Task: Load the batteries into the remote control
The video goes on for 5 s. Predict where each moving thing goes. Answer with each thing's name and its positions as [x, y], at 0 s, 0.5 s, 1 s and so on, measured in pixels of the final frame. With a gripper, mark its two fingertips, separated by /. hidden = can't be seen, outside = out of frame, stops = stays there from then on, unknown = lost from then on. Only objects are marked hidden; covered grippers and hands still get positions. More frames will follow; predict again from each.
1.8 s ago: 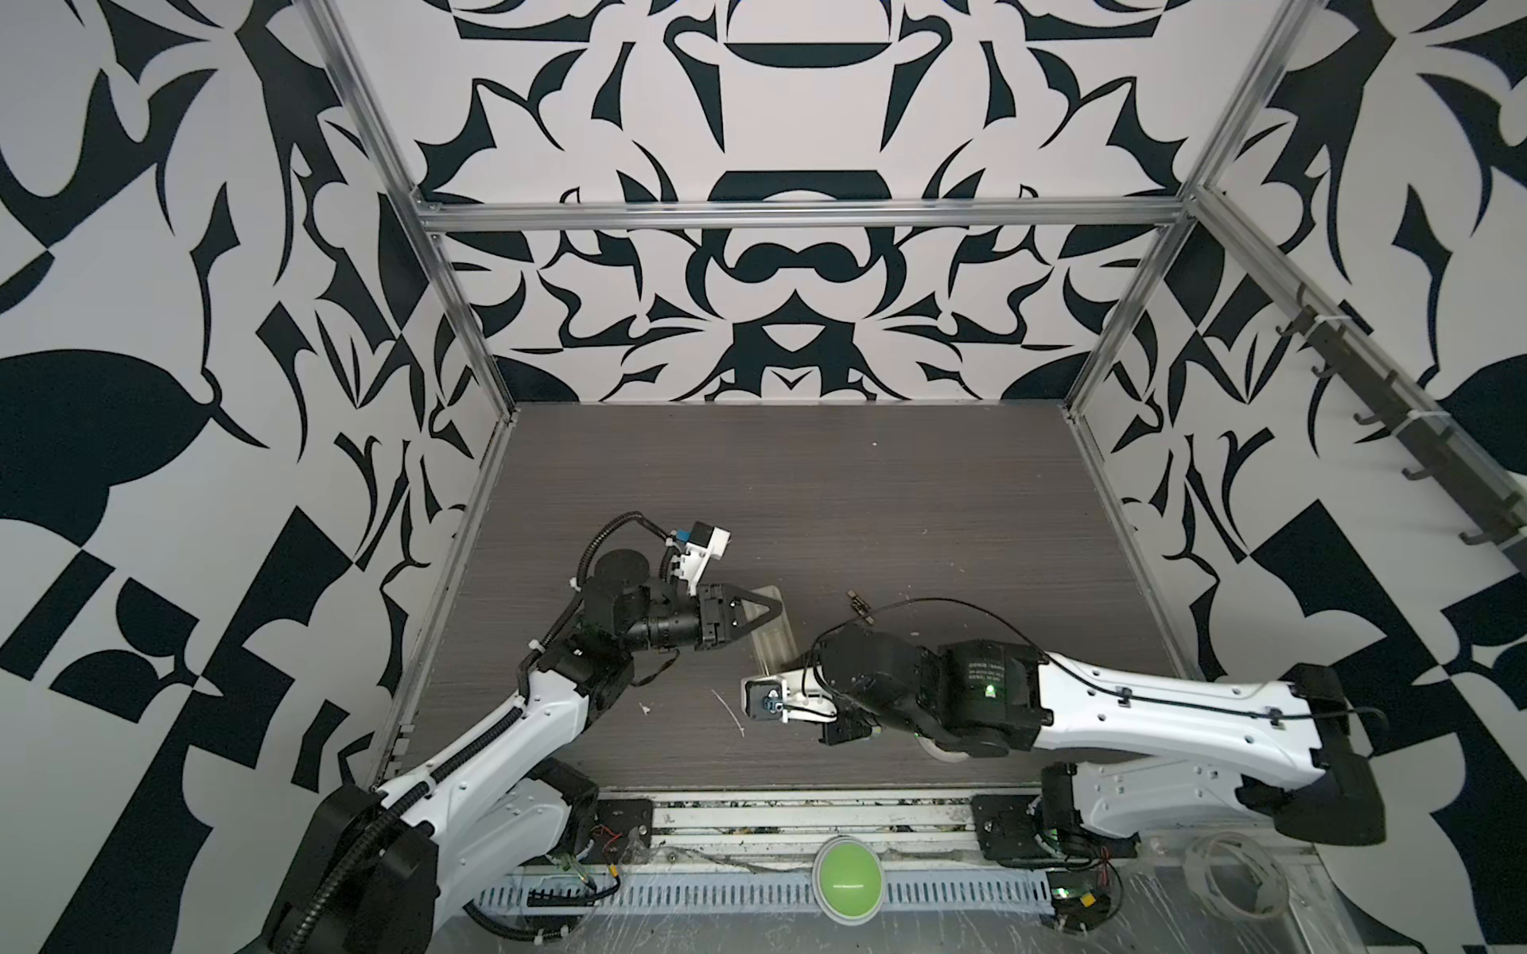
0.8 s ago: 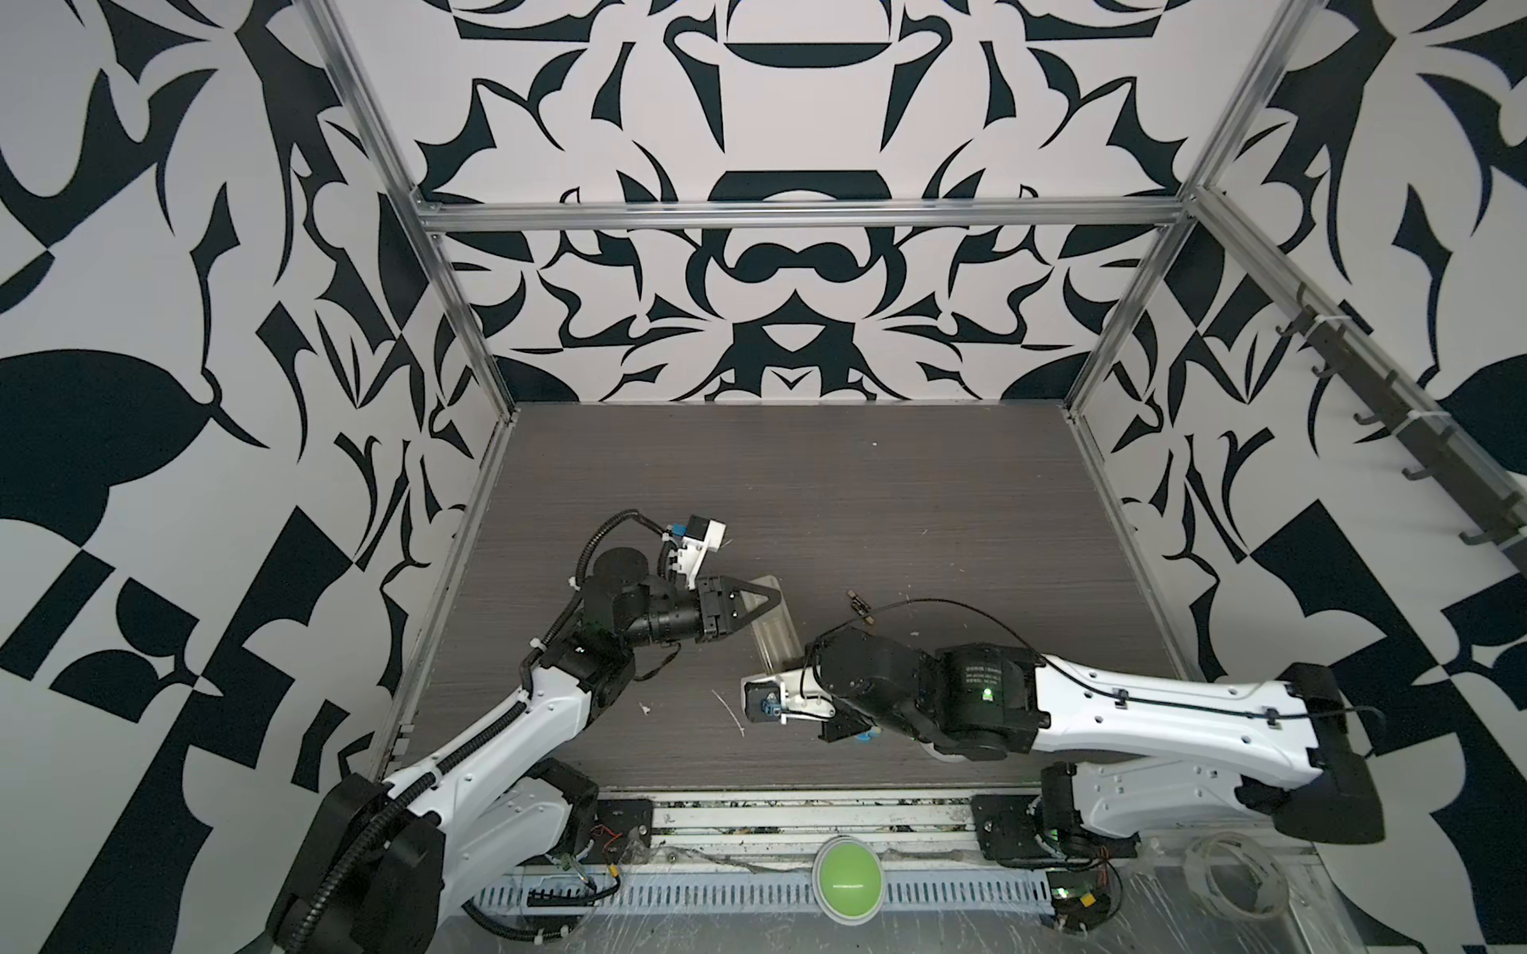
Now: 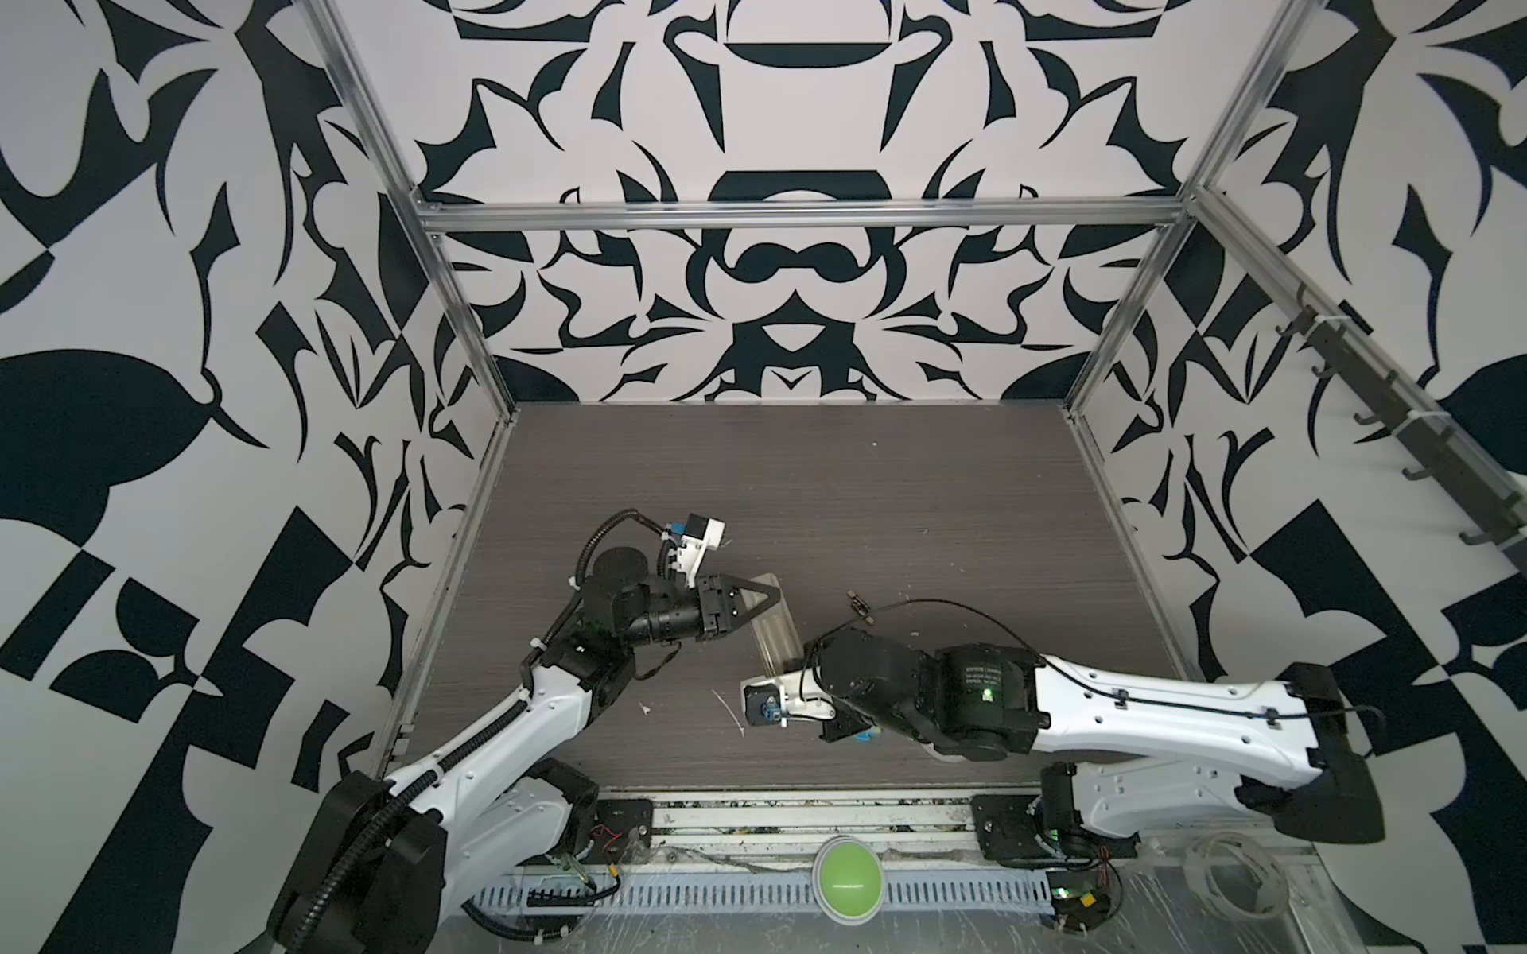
robot's right gripper: [789, 666]/[788, 658] [783, 639]/[783, 633] [786, 680]/[786, 662] [786, 698]/[785, 663] [785, 701]/[783, 663] [784, 689]/[783, 655] [784, 682]/[782, 649] [786, 677]/[784, 645] stops

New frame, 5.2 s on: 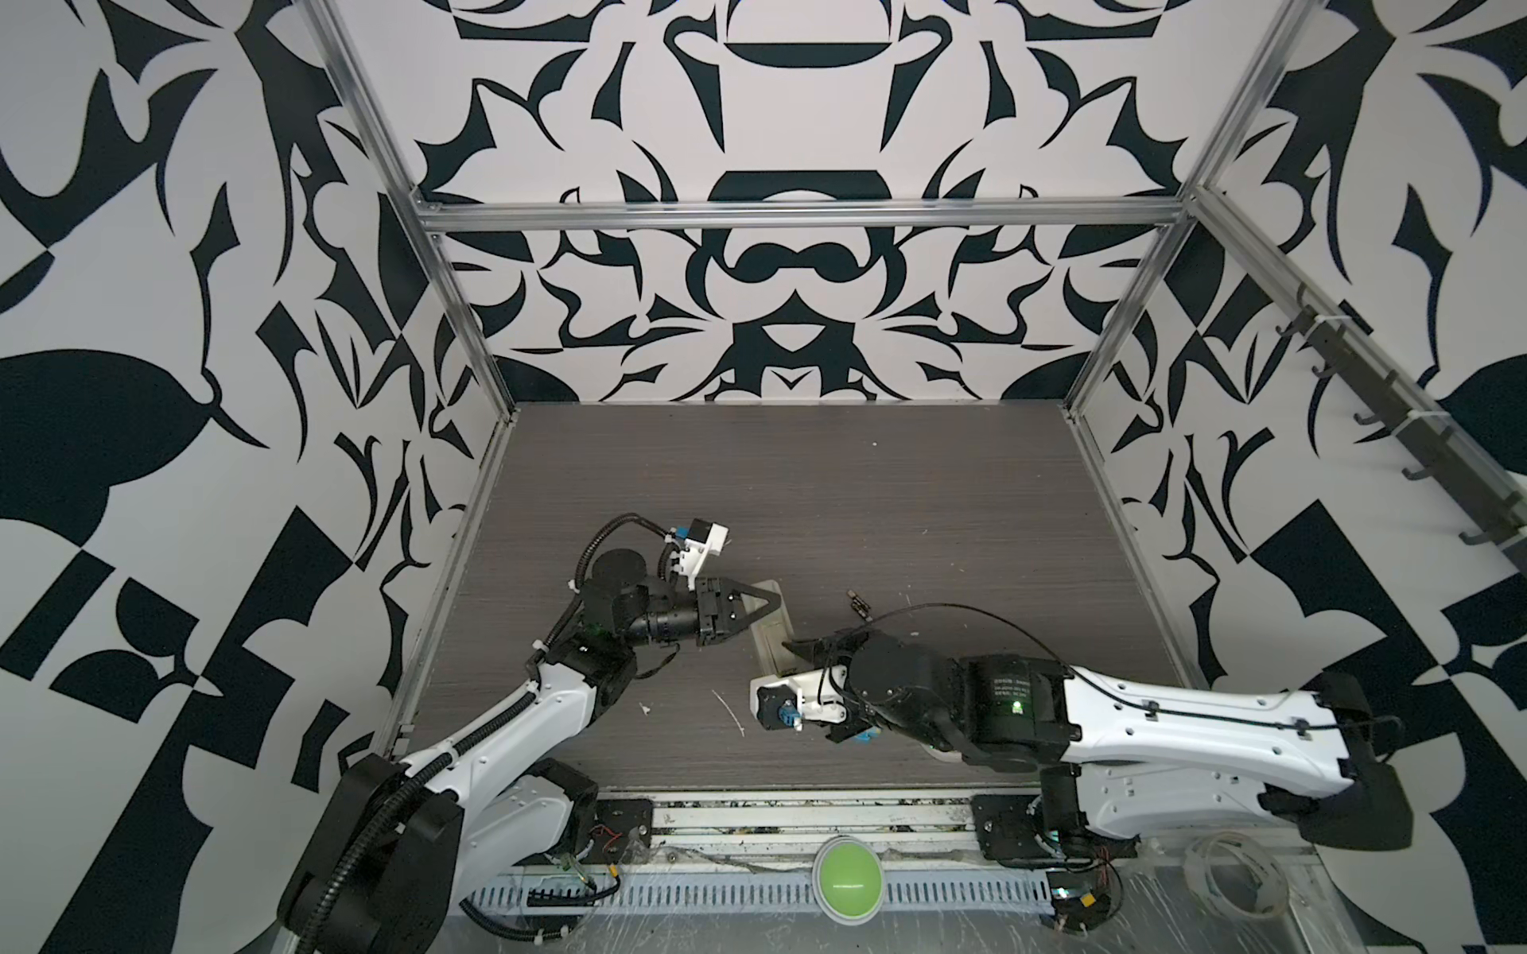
beige remote control: [773, 627] [771, 619] [769, 614] [768, 613] [766, 615] [751, 612] [732, 611] stops
beige battery cover: [778, 644] [774, 636] [771, 631] [771, 628] [771, 629] [757, 630] [741, 630] stops
robot's left gripper: [778, 607]/[780, 603] [774, 598]/[777, 594] [771, 593]/[773, 588] [770, 590]/[772, 586] [768, 592]/[771, 588] [748, 584]/[754, 580] [724, 581]/[734, 577] stops
robot's right gripper: [786, 672]/[787, 640] [785, 661]/[787, 630] [786, 651]/[789, 618] [784, 652]/[787, 619] [786, 645]/[790, 613] [795, 592]/[817, 556] [777, 612]/[810, 575] [749, 634]/[780, 603] [739, 639]/[765, 616] [737, 640]/[758, 622] [737, 641]/[753, 628]

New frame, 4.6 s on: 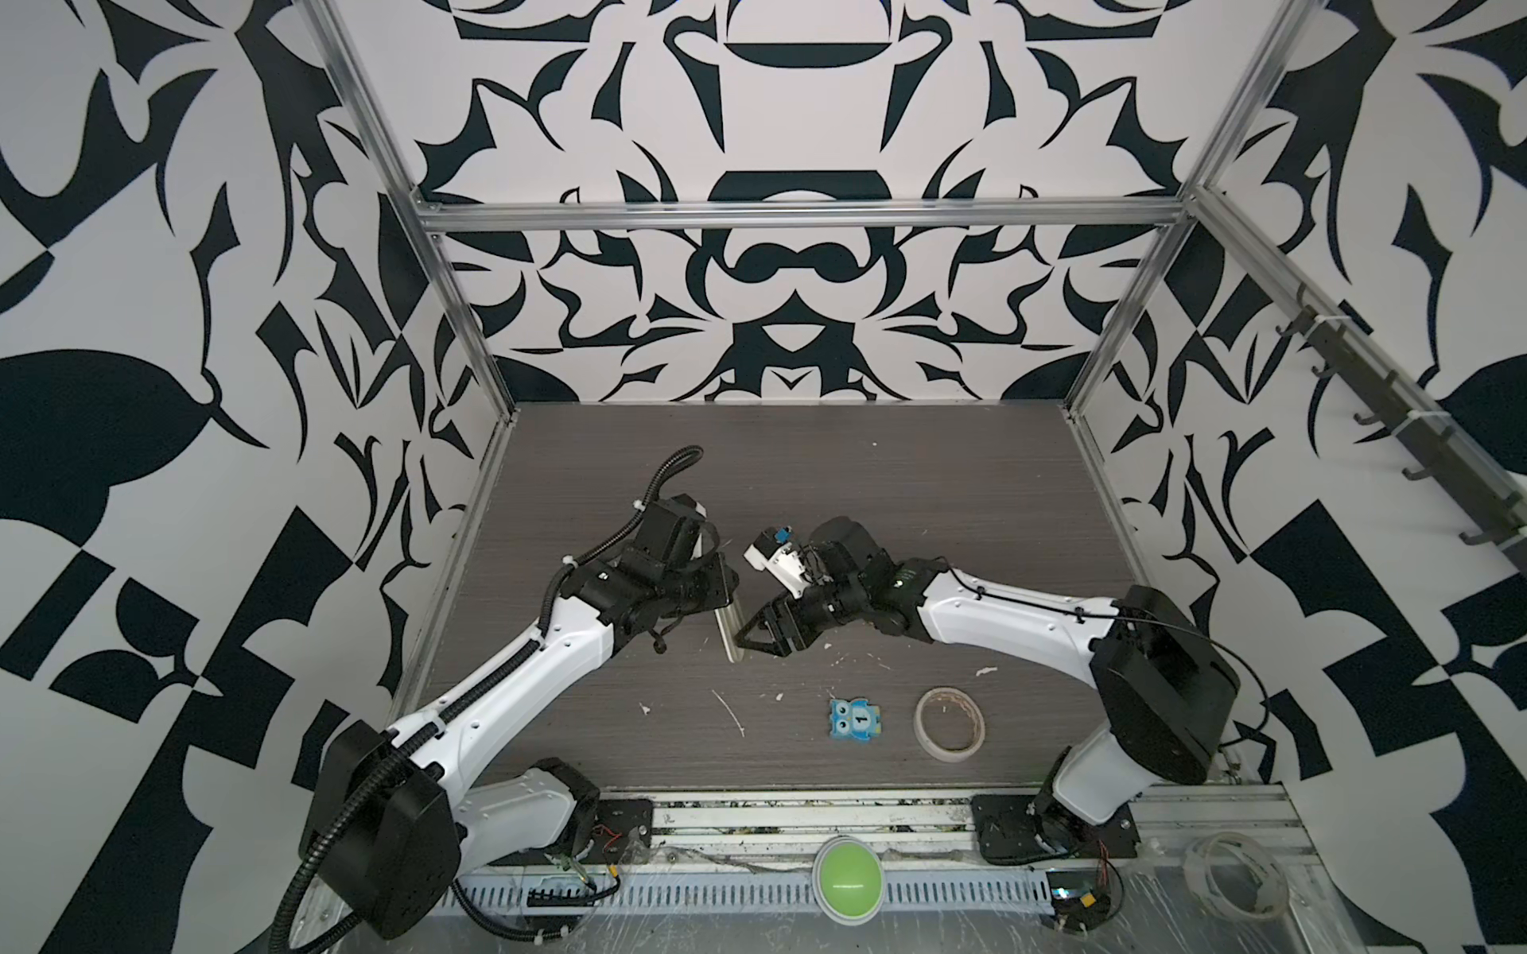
beige remote control: [725, 613] [727, 612] [730, 611] [730, 611] [730, 613] [730, 613] [730, 613] [721, 615] [704, 626] [702, 637] [709, 642]
beige battery cover: [733, 632] [735, 631] [737, 630] [737, 630] [737, 632] [737, 632] [739, 628] [750, 623] [773, 625] hidden hidden
robot's left gripper: [724, 583]/[736, 580] [729, 580]/[741, 577] [728, 581]/[741, 577] [727, 582]/[740, 579] [727, 583]/[739, 580] [726, 582]/[739, 579] [725, 581]/[737, 578] [714, 578]/[727, 574] [696, 598]/[709, 594] [695, 606]/[707, 602] [701, 610]/[712, 606]
robot's right gripper: [737, 641]/[758, 624] [737, 641]/[753, 629] [741, 638]/[751, 630] [742, 638]/[751, 631] [743, 639]/[751, 632] [743, 639]/[751, 632] [745, 638]/[752, 632] [748, 642]/[755, 634] [781, 644]/[791, 635] [810, 651]/[820, 641] [806, 651]/[826, 632]

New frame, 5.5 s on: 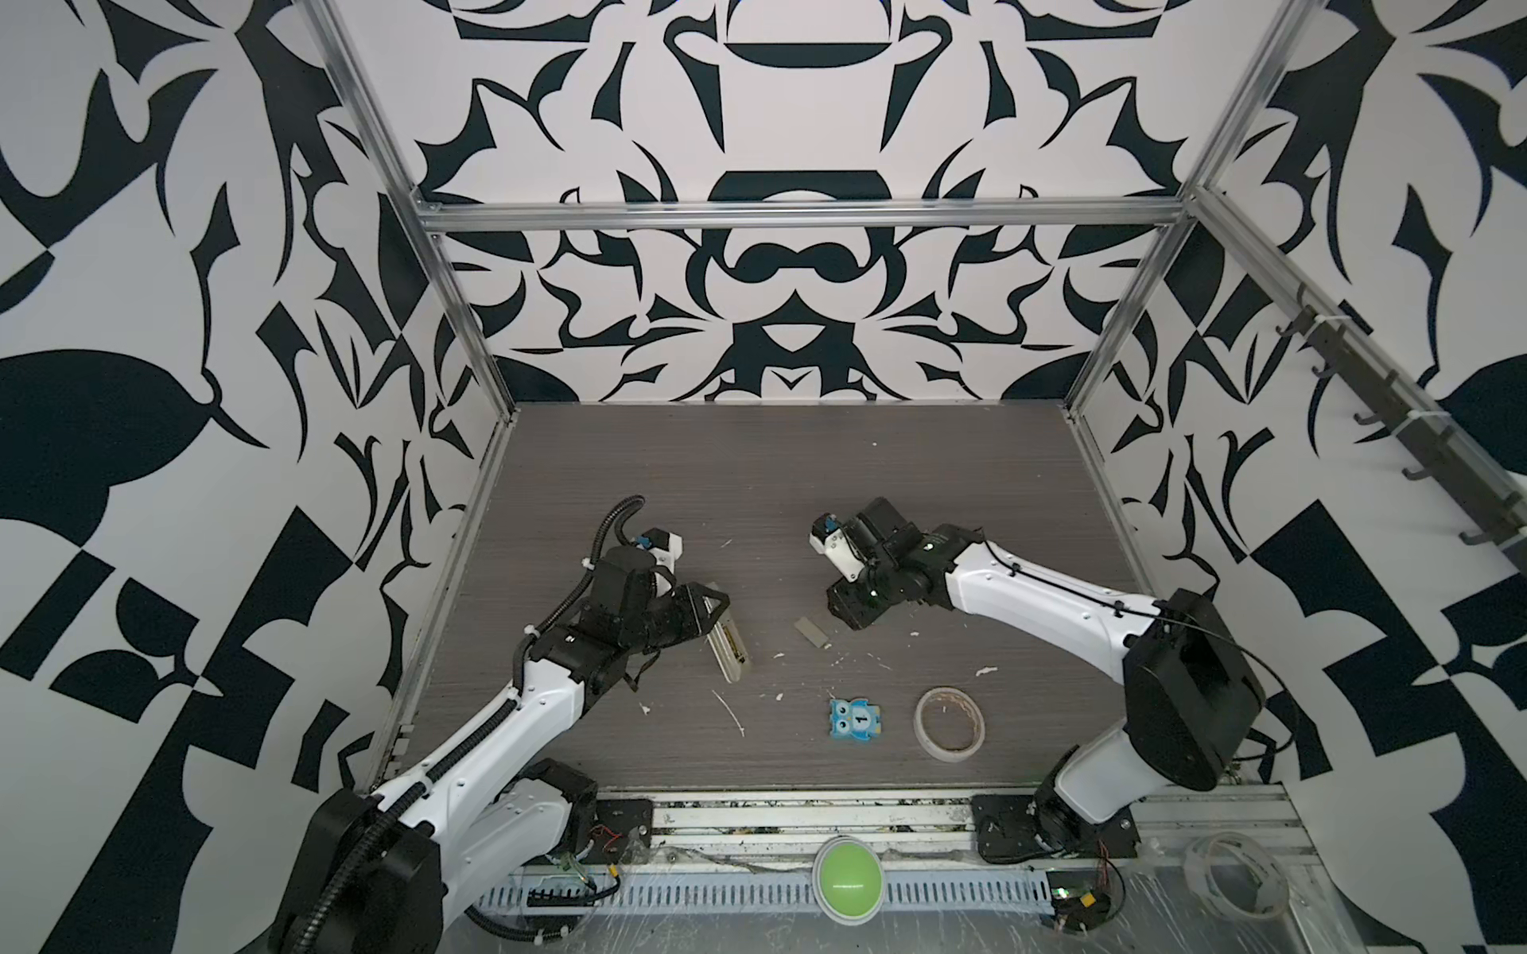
beige remote control: [723, 637] [735, 634] [737, 634] [737, 636] [737, 637] [737, 637] [737, 637] [737, 637] [739, 627] [742, 615] [744, 603]
small dark battery: hidden hidden hidden hidden hidden [859, 606] [859, 606] [859, 606] [852, 612] [837, 613] [814, 606]
robot's left gripper: [717, 604]/[727, 601] [726, 602]/[736, 599] [728, 601]/[737, 598] [731, 603]/[739, 600] [731, 603]/[740, 600] [731, 603]/[740, 600] [731, 604]/[740, 601] [731, 604]/[740, 600] [731, 600]/[740, 596] [733, 582]/[742, 579] [733, 574]/[741, 572]
robot's right gripper: [833, 609]/[855, 592] [857, 611]/[877, 597] [858, 617]/[875, 603] [859, 623]/[875, 611] [863, 624]/[874, 616] [867, 628]/[875, 621] [868, 628]/[875, 622] [869, 627]/[874, 623] [864, 631]/[868, 628] [855, 630]/[859, 627] [822, 620]/[825, 616]

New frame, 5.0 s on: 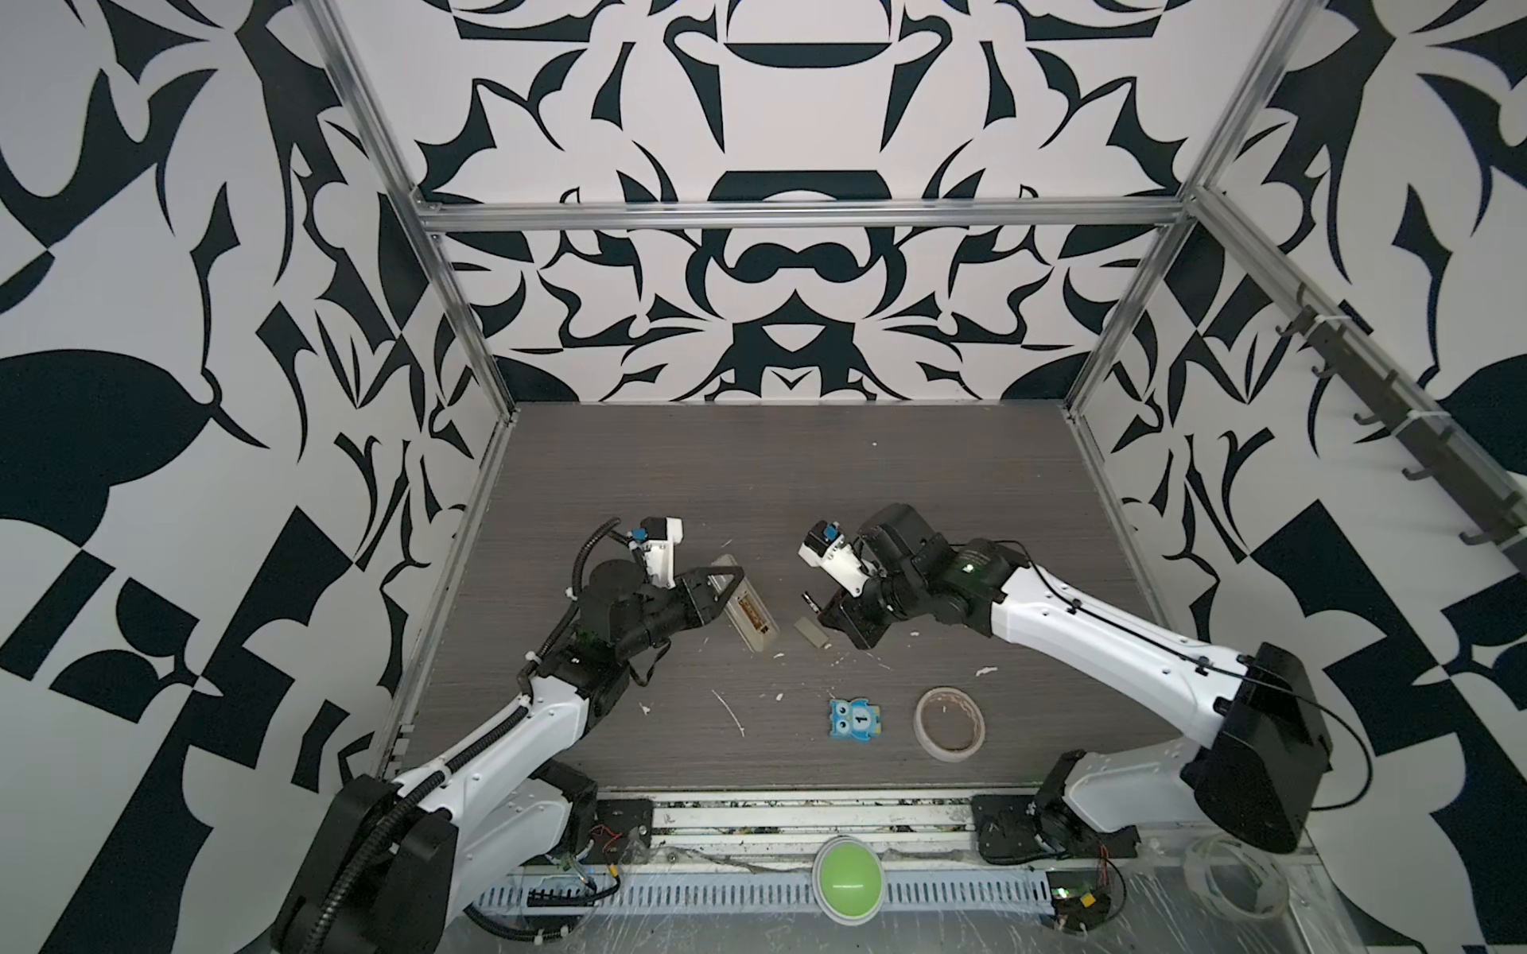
small dark battery: [814, 606] [780, 610] [765, 611] [758, 611] [753, 612] [751, 613] [750, 613] [750, 613] [751, 613] [754, 620] [761, 637]
robot's right gripper: [822, 620]/[825, 616] [791, 623]/[794, 619] [776, 628]/[780, 623] [772, 629]/[776, 623] [767, 629]/[770, 624] [762, 629]/[765, 624] [760, 631]/[765, 625] [757, 635]/[766, 622] [755, 635]/[767, 616] [758, 625]/[773, 602] [775, 663]/[782, 630]

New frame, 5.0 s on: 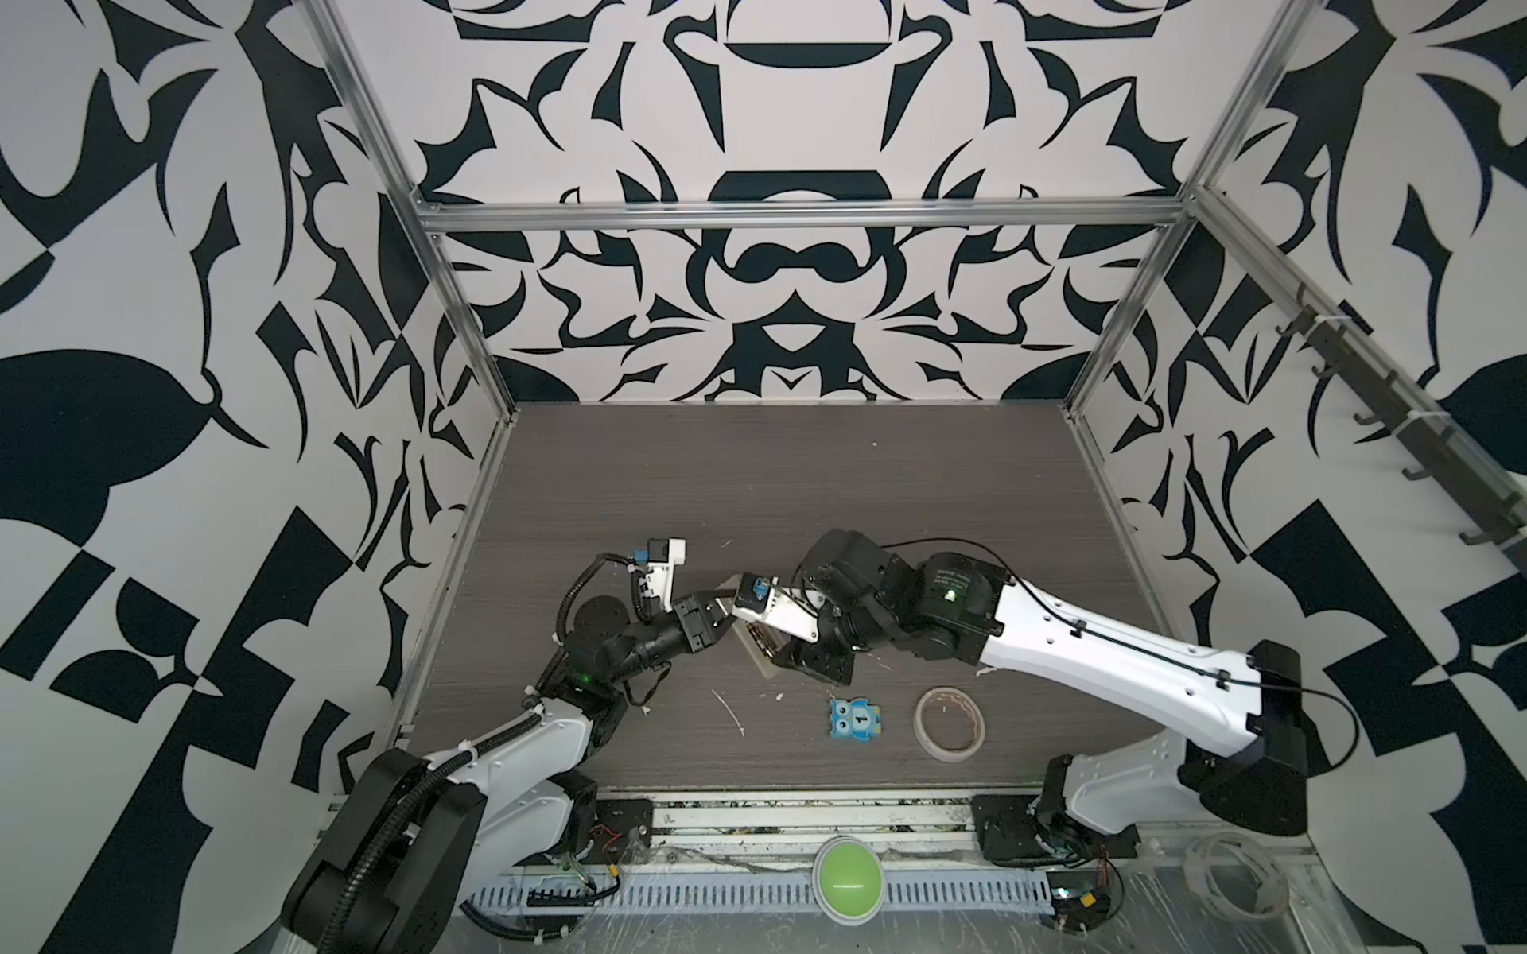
beige remote control: [752, 627] [756, 651] stops
robot's left gripper: [746, 596]/[750, 595] [755, 618]/[758, 618] stops
robot's right gripper: [775, 663]/[782, 630] [781, 693]/[779, 660] [781, 704]/[778, 673] [781, 702]/[777, 675] [776, 702]/[773, 678] [772, 702]/[770, 681] [770, 697]/[768, 678] [768, 690]/[767, 676] [766, 687]/[766, 678] [761, 679]/[761, 677] [757, 672]/[757, 670]

